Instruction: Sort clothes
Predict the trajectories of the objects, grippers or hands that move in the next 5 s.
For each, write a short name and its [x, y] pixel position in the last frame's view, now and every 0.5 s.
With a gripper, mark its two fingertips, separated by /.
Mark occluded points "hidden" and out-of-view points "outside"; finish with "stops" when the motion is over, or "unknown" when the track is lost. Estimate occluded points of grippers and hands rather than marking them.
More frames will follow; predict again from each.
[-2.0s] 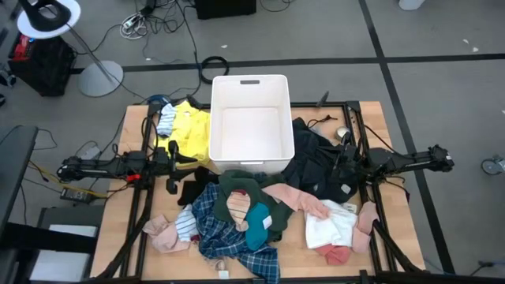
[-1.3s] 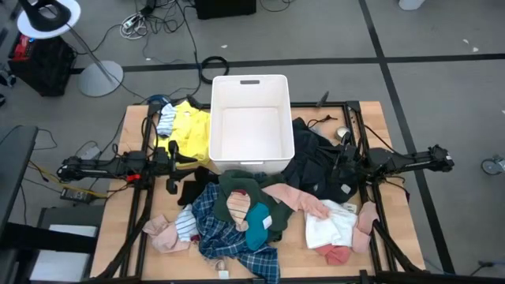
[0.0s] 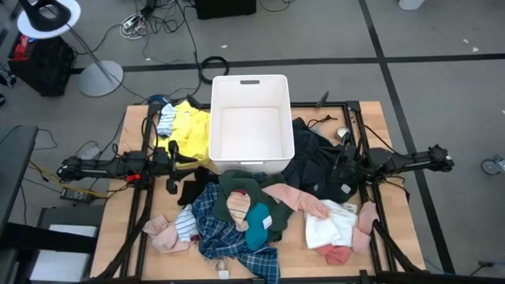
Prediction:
robot's right gripper: [317, 148]/[317, 147] [317, 148]/[317, 147] [317, 148]/[317, 147] [317, 148]/[317, 147] [317, 148]/[317, 147] [317, 148]/[317, 147] [315, 153]/[315, 153] [318, 163]/[318, 163] [325, 174]/[325, 174] [318, 186]/[319, 185] [313, 192]/[316, 186]

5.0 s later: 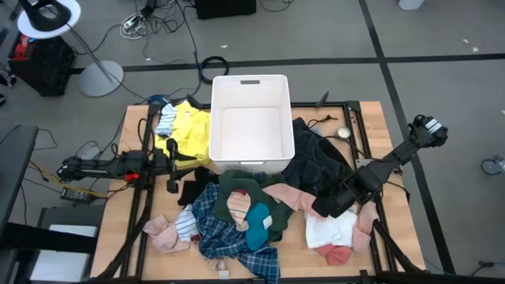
pink sock: [297, 200] [297, 200] [293, 198] [283, 190] [272, 181] [267, 177] stops
robot's right gripper: [313, 192]/[316, 186] [306, 201]/[310, 195] [290, 202]/[293, 195] [286, 193]/[286, 193] [270, 173]/[270, 173] stops

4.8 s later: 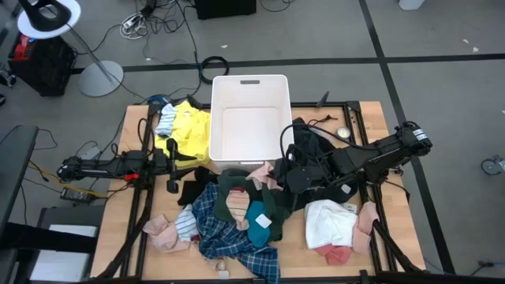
pink sock: [267, 177] [266, 177] [258, 153] [250, 129] [254, 135] [259, 146] stops
robot's left gripper: [197, 159]/[197, 168] [197, 159]/[197, 168] [197, 159]/[197, 168] [197, 159]/[197, 168] [197, 159]/[197, 168] [196, 158]/[197, 167] [196, 155]/[196, 163] [196, 161]/[196, 168] [200, 174]/[199, 180] stops
robot's right gripper: [268, 175]/[268, 173] [266, 170]/[266, 169] [246, 145]/[246, 145] [247, 108]/[247, 107] [255, 123]/[256, 120] [263, 133]/[266, 126] [283, 150]/[285, 144] [300, 169]/[303, 163] [320, 193]/[324, 188] [335, 206]/[340, 202] [328, 203]/[333, 200]

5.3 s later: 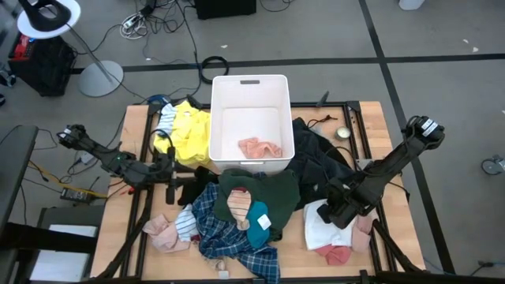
white cloth: [329, 225] [317, 213] [293, 180] [271, 154] [257, 146] [243, 138] stops
beige striped sock: [239, 207] [239, 207] [239, 207] [239, 207] [239, 207] [239, 207] [239, 207] [239, 207] [239, 207] [242, 207] [244, 186]
coral red garment: [331, 243] [326, 236] [318, 225] stops
robot's left gripper: [197, 171]/[198, 178] [195, 168]/[195, 175] [195, 168]/[195, 174] [194, 166]/[195, 173] [195, 166]/[195, 172] [195, 166]/[195, 172] [195, 166]/[195, 173] [208, 179]/[207, 186] [225, 192]/[225, 199] [239, 188]/[239, 192] [244, 182]/[244, 182]
robot's right gripper: [328, 203]/[328, 203] [324, 193]/[324, 193] [300, 160]/[300, 160] [273, 99]/[273, 99] [246, 101]/[246, 100] [261, 118]/[264, 114] [295, 142]/[298, 138] [309, 166]/[312, 161] [316, 184]/[319, 180] [314, 188]/[317, 185] [311, 189]/[314, 185]

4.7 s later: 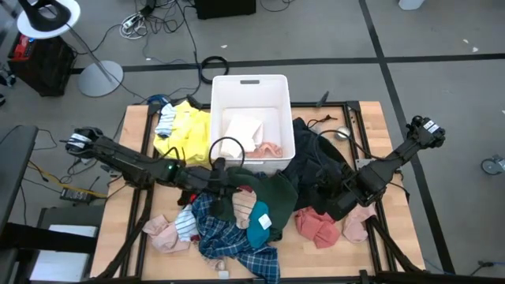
beige striped sock: [244, 206] [245, 174] [233, 129] [231, 129] [236, 144] stops
teal sock: [257, 224] [257, 224] [257, 224] [257, 224] [257, 224] [257, 224] [257, 224] [257, 224] [257, 224] [250, 208] [243, 158]
robot's left gripper: [243, 188]/[243, 189] [241, 162]/[241, 162] [229, 115]/[229, 115] [230, 116]/[231, 116] [228, 113]/[231, 119] [218, 124]/[220, 130] [199, 148]/[200, 154] [198, 160]/[199, 165] stops
robot's right gripper: [313, 187]/[316, 184] [310, 190]/[312, 186] [303, 196]/[306, 193] [300, 198]/[303, 195] [300, 198]/[303, 195] [287, 203]/[290, 200] [267, 205]/[268, 201] [258, 208]/[259, 201] [254, 203]/[254, 202] [247, 189]/[247, 189] [241, 139]/[241, 139]

